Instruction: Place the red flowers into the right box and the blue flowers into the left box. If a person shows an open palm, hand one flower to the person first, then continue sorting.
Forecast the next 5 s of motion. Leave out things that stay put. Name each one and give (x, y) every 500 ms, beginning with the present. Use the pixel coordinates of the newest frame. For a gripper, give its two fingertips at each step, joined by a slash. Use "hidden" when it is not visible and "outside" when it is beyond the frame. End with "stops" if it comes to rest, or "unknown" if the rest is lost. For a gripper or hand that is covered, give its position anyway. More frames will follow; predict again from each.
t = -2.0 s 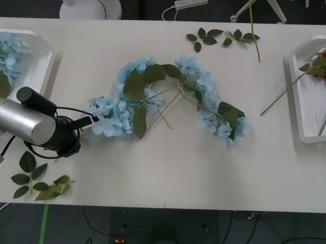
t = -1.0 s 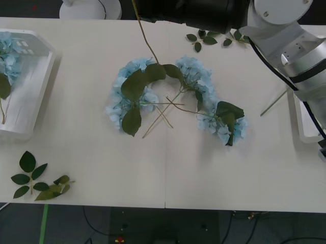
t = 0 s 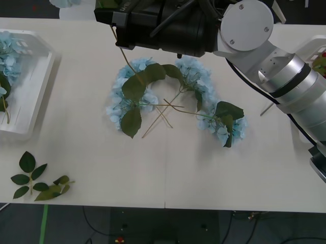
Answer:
blue hydrangea flower: (95, 12) (94, 13) (92, 15) (93, 15) (94, 16) (95, 14) hidden hidden hidden hidden (17, 76)
robot's left gripper: outside (57, 97)/(35, 94) (129, 105)/(113, 106) (147, 82)/(128, 83) (157, 63)/(137, 66) (148, 62)/(143, 63) (145, 61)/(145, 61) (101, 63)/(101, 63) (7, 69)/(7, 69) outside outside
robot's right gripper: (96, 9)/(96, 9) (95, 10)/(96, 9) (94, 13)/(94, 13) (94, 15)/(95, 14) (95, 15)/(95, 14) (95, 15)/(96, 15) (96, 15)/(96, 14) (87, 23)/(107, 8) (93, 14)/(114, 19) (167, 13)/(183, 44) (201, 32)/(206, 65)

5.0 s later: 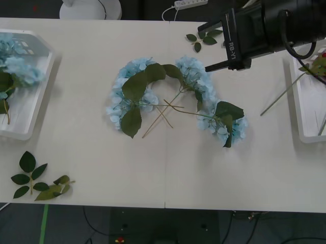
blue hydrangea flower: (17, 76) (20, 79) (22, 82) stops
blue hydrangea flower: (219, 121) (219, 121) (219, 121) (219, 121) (218, 124) (216, 130) (237, 97) (257, 64) (250, 24) (238, 38) (192, 33)
blue hydrangea flower: (134, 104) (134, 104) (134, 104) (134, 104) (134, 104) (134, 105) (133, 106) (133, 107) (121, 94) (30, 39) hidden
robot's left gripper: outside outside (22, 88)/outside (82, 77)/(66, 106) (138, 76)/(124, 102) (162, 98)/(146, 121) (161, 104)/(146, 127) (154, 114)/(152, 117) (135, 107)/(135, 107) (32, 69)/(31, 69) outside
robot's right gripper: (201, 32)/(206, 65) (216, 78)/(222, 105) (202, 98)/(207, 122) (199, 107)/(204, 130) (191, 115)/(194, 132) (192, 127)/(192, 128) (201, 132)/(201, 132) (245, 94)/(246, 94) (242, 55)/(242, 55) (215, 15)/(215, 15) outside

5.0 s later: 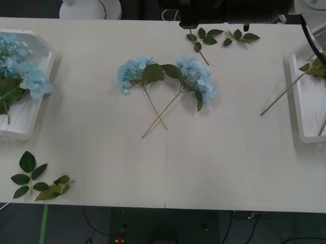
blue hydrangea flower: (192, 33) (140, 33) (86, 20) (64, 14) (64, 14) (64, 14) (63, 13) (63, 13) (61, 13) (55, 13) (49, 13)
robot's left gripper: outside outside outside outside (61, 105)/(44, 112) (111, 84)/(92, 89) (130, 64)/(110, 70) (139, 55)/(119, 62) (138, 52)/(127, 58) (135, 55)/(134, 55) (135, 55)/(135, 55)
robot's right gripper: outside (106, 4)/(106, 3) (75, 17)/(76, 16) (72, 21)/(72, 20) (72, 21)/(72, 20) (72, 21)/(72, 20) (71, 21)/(72, 20) (72, 20)/(72, 20) (72, 20)/(72, 20) (72, 21)/(73, 20) (69, 29)/(87, 10)

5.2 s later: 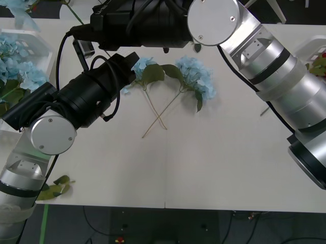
blue hydrangea flower: (47, 13) (36, 8) hidden hidden (5, 75) (6, 79) stops
blue hydrangea flower: (190, 83) (190, 83) (190, 83) (190, 83) (190, 83) (190, 83) (191, 85) (191, 86) (200, 68) (217, 35) (198, 22)
robot's left gripper: (135, 55)/(135, 55) (73, 43)/(73, 44) outside outside outside outside outside (45, 136)/(14, 143) (103, 113)/(76, 118) (136, 91)/(110, 96) (160, 104)/(135, 105)
robot's right gripper: (74, 28)/(93, 10) (135, 29)/(154, 30) (178, 52)/(200, 67) (174, 68)/(193, 84) (170, 74)/(185, 90) (173, 80)/(185, 96) (174, 85)/(186, 101) (180, 91)/(183, 95) (191, 78)/(192, 78) (218, 47)/(218, 47) (204, 21)/(204, 21)

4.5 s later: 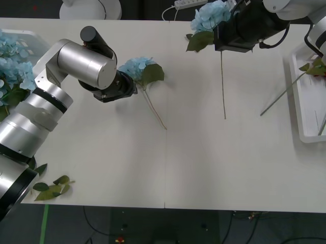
blue hydrangea flower: (217, 35) (198, 22) (180, 11) (166, 9) (161, 8) (161, 8) (160, 8) (156, 10) (154, 11) stops
blue hydrangea flower: (140, 80) (140, 80) (140, 80) (139, 81) (139, 82) (141, 82) (144, 82) (56, 46) hidden hidden hidden
robot's left gripper: (136, 91)/(110, 96) (160, 104)/(135, 105) (164, 109)/(140, 109) (156, 114)/(131, 112) (155, 110)/(131, 109) (145, 108)/(141, 108) (137, 107)/(136, 107) (47, 78)/(47, 78) outside outside outside
robot's right gripper: (218, 47)/(218, 47) (204, 21)/(204, 21) (177, 4)/(178, 4) (161, 2)/(161, 2) (157, 2)/(158, 2) (157, 2)/(158, 2) (157, 2)/(157, 2) (153, 5)/(153, 5) (151, 7)/(152, 7) (149, 8)/(150, 7) (149, 9)/(149, 9)

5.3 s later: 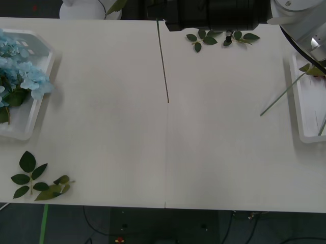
blue hydrangea flower: (152, 12) (152, 12) (149, 14) (148, 15) (148, 15) (148, 14) (149, 14) (147, 13) (121, 19) (100, 9) (10, 10)
robot's left gripper: outside outside (73, 133)/(48, 133) (130, 97)/(105, 99) (157, 82)/(134, 90) (176, 78)/(152, 86) (183, 71)/(160, 80) (172, 71)/(169, 72) (170, 70)/(170, 70) (152, 64)/(152, 64) (65, 55)/(65, 56)
robot's right gripper: (149, 9)/(149, 9) (149, 9)/(149, 9) (147, 14)/(148, 14) (147, 15)/(147, 15) (147, 15)/(147, 15) (147, 15)/(147, 15) (147, 14)/(148, 14) (147, 12)/(148, 12) (145, 12)/(152, 11) (142, 12)/(159, 7) (180, 31)/(193, 20)

